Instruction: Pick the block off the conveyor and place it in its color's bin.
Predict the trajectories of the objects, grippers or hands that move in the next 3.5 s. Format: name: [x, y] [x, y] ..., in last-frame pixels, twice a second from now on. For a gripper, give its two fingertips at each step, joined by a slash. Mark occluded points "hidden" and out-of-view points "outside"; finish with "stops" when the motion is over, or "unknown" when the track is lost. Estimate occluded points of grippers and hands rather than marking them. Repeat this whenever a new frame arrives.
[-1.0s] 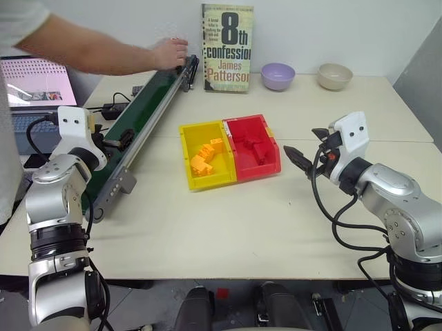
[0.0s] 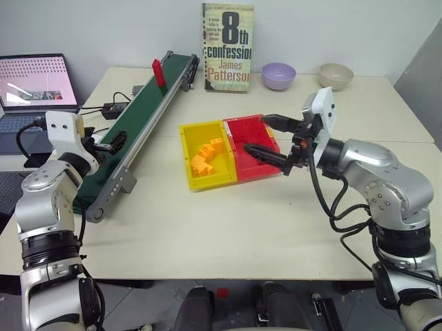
red block: [158, 72] [146, 87] [134, 103] [117, 122] [111, 137] [163, 129] [215, 122] [249, 123]
left gripper: [92, 128]/[124, 132] [92, 127]/[124, 131] [94, 126]/[126, 130] [95, 130]/[126, 133] [107, 130]/[131, 133] [166, 123]/[183, 126] [226, 115]/[235, 120] [263, 117]/[268, 122]
right gripper: [243, 146]/[261, 118] [235, 149]/[252, 119] [231, 151]/[247, 120] [231, 155]/[247, 123] [235, 156]/[252, 125] [251, 158]/[274, 132] [268, 160]/[296, 140] [280, 161]/[311, 144]

